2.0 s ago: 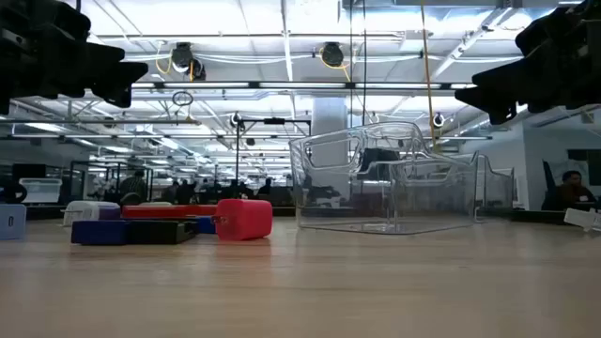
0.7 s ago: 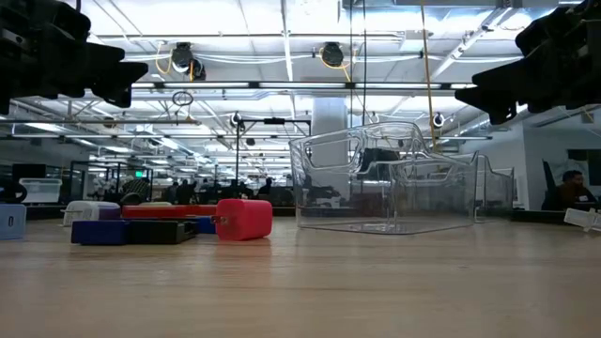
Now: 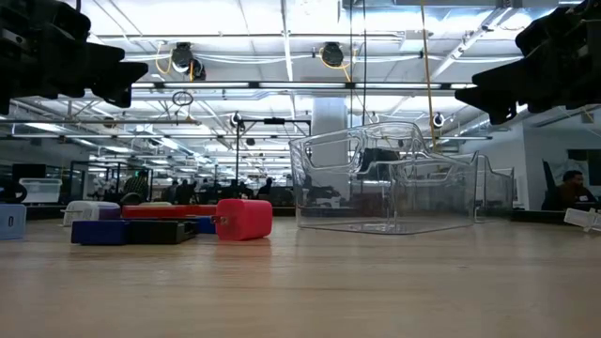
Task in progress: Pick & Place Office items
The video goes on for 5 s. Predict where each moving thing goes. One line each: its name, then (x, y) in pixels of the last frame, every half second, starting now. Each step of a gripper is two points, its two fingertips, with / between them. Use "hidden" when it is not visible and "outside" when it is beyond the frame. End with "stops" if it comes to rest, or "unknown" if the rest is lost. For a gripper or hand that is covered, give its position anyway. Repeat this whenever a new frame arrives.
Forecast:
light blue USB charger: (4, 222) (4, 222) (4, 222) (4, 222) (4, 222) (4, 222) (4, 222) (4, 222) (4, 222) (4, 222) (41, 222)
white charger: (88, 214) (88, 214) (88, 214) (88, 214) (88, 214) (88, 214) (88, 214) (88, 214) (88, 214) (88, 214) (113, 213)
robot's left gripper: (147, 69)/(125, 55) (147, 69)/(125, 55) (147, 69)/(125, 55) (154, 68)/(136, 56) (163, 73)/(167, 68) (179, 105)/(186, 103) (174, 133)/(180, 127) (35, 160)/(58, 146) (19, 171)/(10, 159) outside (38, 201)/outside

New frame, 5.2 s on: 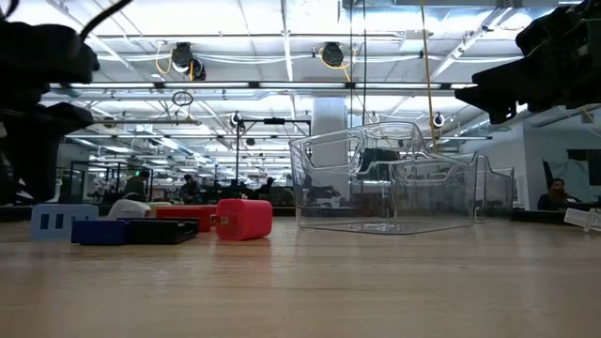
light blue USB charger: (64, 222) (74, 222) (81, 222) (85, 222) (93, 222) (100, 222) (106, 222) (109, 223) (109, 223) (118, 221) (116, 193)
white charger: (129, 213) (130, 214) (132, 214) (136, 214) (143, 214) stops
flat dark blue block: (100, 232) (100, 232) (100, 232) (100, 232) (100, 232) (100, 232) (100, 233) (102, 233) (103, 233) (110, 234) (116, 234)
flat black block: (160, 231) (160, 231) (160, 231) (160, 231) (160, 231) (162, 231) (166, 231) (169, 231) (173, 231) (177, 231) (181, 231)
robot's left gripper: (53, 199)/(11, 203) (77, 207)/(35, 214) (108, 184)/(23, 197) (121, 204)/(55, 226) (116, 220)/(61, 240) (110, 223)/(80, 233) (126, 216)/(89, 223) (110, 231)/(67, 242) (116, 230)/(77, 237) (118, 228)/(93, 232) (121, 209)/(95, 210)

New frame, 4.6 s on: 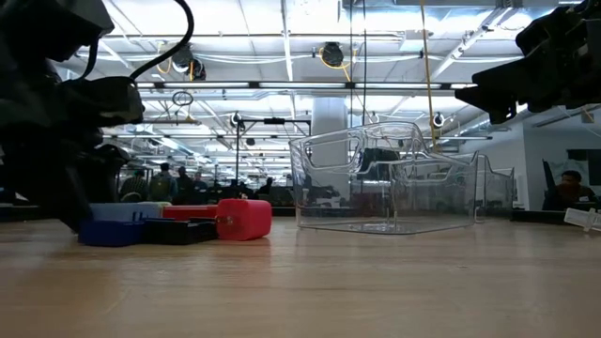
light blue USB charger: (120, 221) (115, 186) (192, 92) (247, 73) (271, 95) (286, 89) (306, 78) (326, 79) (336, 78) (337, 81) (338, 83)
robot's left gripper: (121, 227)/(95, 231) (127, 190)/(102, 187) (202, 76)/(199, 70) (254, 74)/(262, 82) (266, 103)/(273, 116) (275, 96)/(281, 113) (315, 86)/(322, 105) (319, 72)/(327, 92) (326, 72)/(334, 92) stops
robot's right gripper: (473, 96)/(459, 110) (473, 96)/(459, 110) (473, 96)/(459, 110) (472, 95)/(458, 109) (466, 54)/(454, 78) (431, 47)/(426, 75) (357, 59)/(363, 88) (349, 67)/(354, 97) (344, 63)/(348, 94) (343, 70)/(347, 97) (344, 77)/(346, 92)

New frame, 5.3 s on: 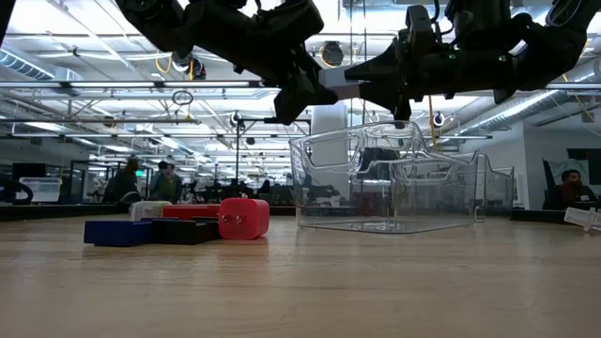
light blue USB charger: (339, 84) (350, 81) (370, 91) (422, 125) (451, 156) (466, 174) (466, 178) (463, 190) (460, 201) stops
robot's left gripper: (329, 76)/(336, 95) (321, 44)/(335, 61) (300, 36)/(294, 25) (270, 86)/(269, 76) (269, 81)/(269, 68) (269, 81)/(269, 68) (268, 83)/(268, 69) (268, 82)/(268, 69) (268, 82)/(269, 68) (262, 106)/(264, 86) (181, 172)/(194, 162)
robot's right gripper: (344, 78)/(345, 89) (354, 75)/(354, 86) (377, 88)/(380, 96) (427, 123)/(435, 124) (454, 152)/(463, 150) (469, 177)/(478, 173) (467, 176)/(477, 173) (460, 173)/(476, 167) (431, 158)/(446, 154) (393, 124)/(402, 126) (381, 99)/(390, 102)

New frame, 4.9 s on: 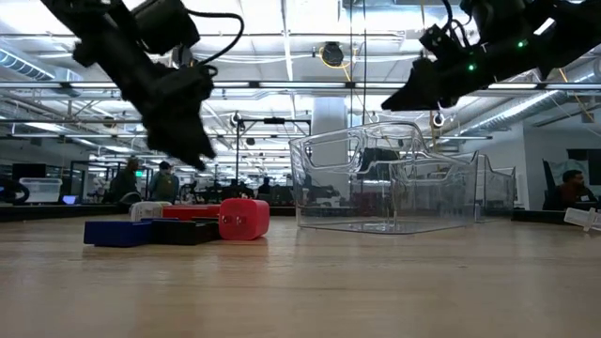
small yellow charger: (156, 211) (156, 211) (156, 211) hidden hidden hidden hidden (213, 148) (286, 92) (318, 60) (321, 53)
robot's left gripper: (202, 170)/(211, 159) (155, 178)/(176, 175) (136, 205)/(160, 205) (133, 218)/(158, 222) (136, 219)/(163, 222) (143, 218)/(159, 221) (156, 209)/(164, 213) (220, 144)/(229, 148) (307, 98)/(312, 92) (324, 61)/(328, 54) (323, 59)/(328, 53)
robot's right gripper: (384, 106)/(393, 109) (374, 37)/(379, 46) (377, 14)/(380, 25) (377, 13)/(380, 26) (375, 17)/(379, 29) (375, 20)/(378, 31) (375, 20)/(378, 31) (374, 24)/(378, 35) (372, 41)/(374, 49) (351, 38)/(352, 53) (323, 38)/(320, 55)

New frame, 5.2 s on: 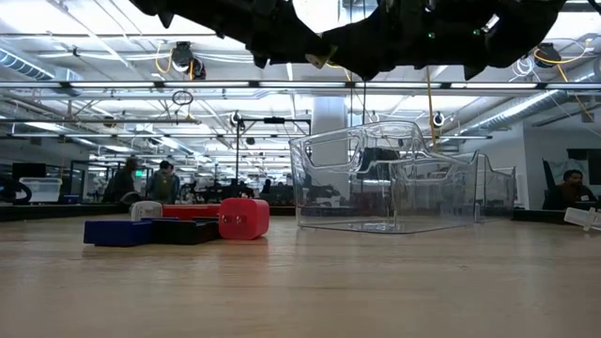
small yellow charger: (321, 52) (321, 52) (321, 52) (329, 60) (354, 83) (394, 113) (432, 143) (453, 165) (460, 175) hidden hidden
robot's left gripper: (324, 58)/(329, 51) (324, 58)/(328, 51) (323, 59)/(330, 50) (302, 36)/(308, 22) (279, 25)/(281, 9) (276, 36)/(278, 21) (271, 55)/(275, 42) (273, 54)/(277, 40) (273, 54)/(277, 40) (273, 54)/(277, 40) (272, 60)/(277, 44)
robot's right gripper: (323, 37)/(320, 52) (322, 39)/(321, 50) (322, 42)/(321, 49) (327, 50)/(325, 57) (354, 74)/(355, 78) (399, 115)/(404, 114) (433, 146)/(440, 145) (452, 166)/(461, 164) (458, 173)/(468, 170) (455, 174)/(468, 170) (440, 167)/(454, 164)

